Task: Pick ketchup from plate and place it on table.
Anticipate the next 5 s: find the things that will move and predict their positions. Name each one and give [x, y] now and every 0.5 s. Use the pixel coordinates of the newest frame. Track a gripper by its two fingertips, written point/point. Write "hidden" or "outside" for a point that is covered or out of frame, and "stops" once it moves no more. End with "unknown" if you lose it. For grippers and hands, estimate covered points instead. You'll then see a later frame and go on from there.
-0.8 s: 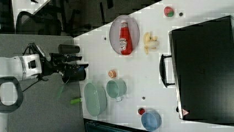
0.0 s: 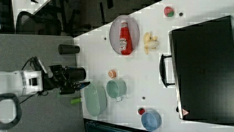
red ketchup bottle: [125, 39] [125, 39] [125, 39] [125, 39] [126, 39] [126, 38] [125, 36] [123, 35] [115, 35] [113, 44] [115, 56]
black two-finger gripper: [90, 83]/[81, 69] [106, 73]/[97, 64] [115, 60]/[107, 55] [120, 44]/[114, 42] [127, 41]/[120, 39] [134, 43]/[124, 41] [133, 40]/[123, 39] [130, 38]/[120, 37] [122, 39]/[112, 38] [121, 48]/[111, 46] [123, 60]/[112, 58]

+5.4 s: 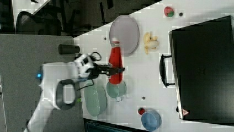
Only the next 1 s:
red ketchup bottle: [116, 64] [130, 71] [144, 77]
black two-finger gripper: [125, 69]/[113, 66] [136, 77]/[126, 73] [147, 84]/[138, 80]

